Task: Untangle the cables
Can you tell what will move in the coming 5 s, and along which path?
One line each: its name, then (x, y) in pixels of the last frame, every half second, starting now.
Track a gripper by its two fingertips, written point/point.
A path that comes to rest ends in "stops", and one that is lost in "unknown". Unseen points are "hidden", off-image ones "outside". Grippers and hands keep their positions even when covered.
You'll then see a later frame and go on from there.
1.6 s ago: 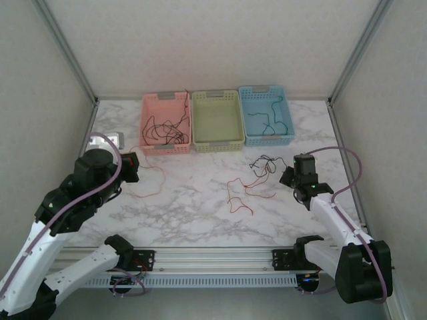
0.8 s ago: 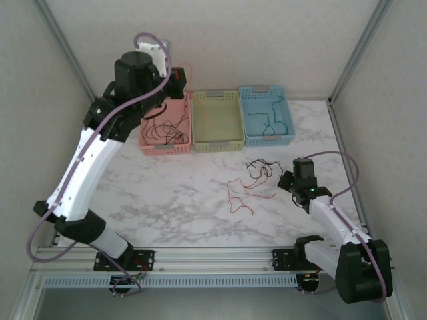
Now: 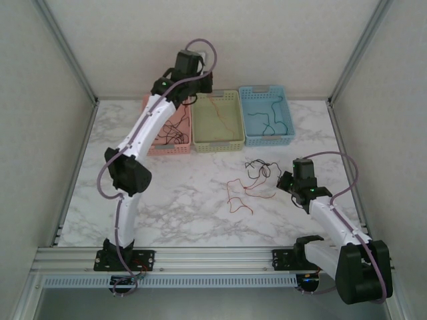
orange cable: (221, 117) (220, 122) (219, 126) stops
black cable: (258, 169) (257, 170) (256, 171) (249, 167) (236, 157) (222, 145) (216, 147) (214, 148) (212, 149) (202, 157) (180, 158)
black cable: (266, 168) (265, 168) (264, 169) (258, 165) (244, 152) (232, 139) (226, 142) (224, 145) (223, 147) (242, 138) (268, 131)
robot's left gripper: (207, 78)/(207, 78) (211, 105)/(213, 105) (208, 114)/(221, 114) (208, 139)/(220, 141) (198, 162)/(210, 165) (199, 156)/(211, 161) (204, 148)/(217, 154) (204, 146)/(216, 152) (202, 141)/(213, 147) (199, 151)/(200, 151) (169, 159)/(169, 159)
robot's right gripper: (284, 178)/(284, 178) (284, 178)/(284, 178) (283, 178)/(283, 178) (275, 172)/(275, 172) (263, 161)/(263, 161) (255, 149)/(255, 149) (248, 151)/(248, 151) (246, 152)/(247, 152) (244, 154)/(244, 154) (251, 148)/(251, 148) (288, 139)/(288, 139)

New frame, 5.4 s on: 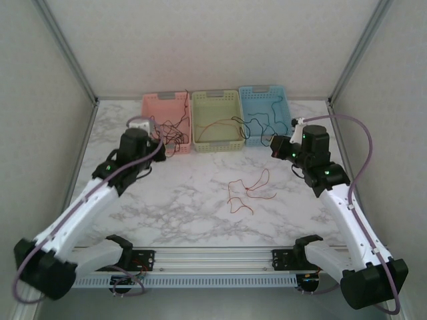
black cable: (170, 139) (171, 124) stops
black cable: (252, 130) (251, 135) (244, 139) (237, 143) (223, 145) (222, 146) (207, 146) (192, 140) (176, 117) (174, 118) (173, 120)
robot's left gripper: (158, 142)/(159, 142) (160, 112)/(160, 112) (157, 117)/(169, 113) (191, 146)/(203, 145) (204, 151)/(215, 149) (211, 148)/(212, 148) (192, 154)/(193, 154) (171, 145)/(171, 145) (150, 114)/(150, 114) (157, 111)/(158, 111) (152, 121)/(166, 119)
robot's right gripper: (271, 138)/(272, 138) (271, 142)/(271, 142) (270, 147)/(270, 147) (259, 150)/(260, 150) (245, 152)/(245, 152) (242, 153)/(243, 153) (252, 148)/(252, 148) (236, 150)/(248, 149) (238, 153)/(250, 151) stops

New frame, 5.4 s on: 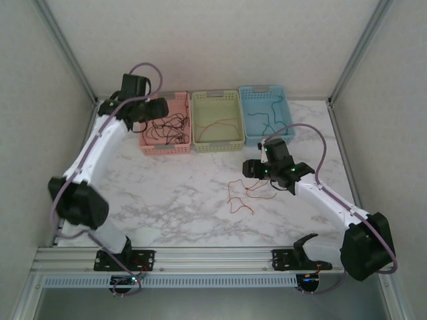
red cable: (249, 191) (249, 191) (249, 193) (248, 187) (246, 181) (247, 187) (248, 190) (249, 190) (251, 189) stops
robot's left gripper: (145, 112)/(162, 108) (144, 147)/(162, 143) (131, 167)/(150, 163) (125, 168)/(144, 165) (123, 170)/(143, 166) stops
robot's right gripper: (244, 167)/(258, 167) (245, 186)/(258, 187) (242, 192)/(249, 191) (243, 173)/(244, 173) (241, 151)/(241, 151) (239, 185)/(239, 185) (227, 192)/(235, 193) (232, 194)/(232, 194) (238, 183)/(246, 181) stops

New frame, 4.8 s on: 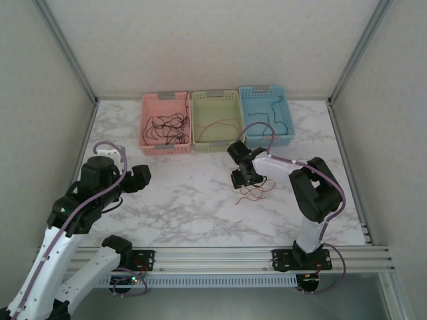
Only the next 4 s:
red cable: (253, 189) (254, 189) (241, 154) (223, 117) (217, 123) stops
robot's left gripper: (122, 171)/(143, 167) (123, 172)/(143, 167) (123, 172)/(143, 167) (122, 172)/(143, 167) (123, 172)/(143, 168) (110, 168)/(136, 158) (112, 171)/(137, 163) (109, 168)/(131, 160) (118, 158)/(141, 152)
robot's right gripper: (237, 183)/(250, 180) (241, 181)/(241, 181) (231, 133)/(231, 133) (215, 84)/(215, 84) (206, 100)/(217, 102) (225, 109)/(239, 110) (276, 155)/(293, 157) (293, 157)/(307, 161) (283, 152)/(305, 156)

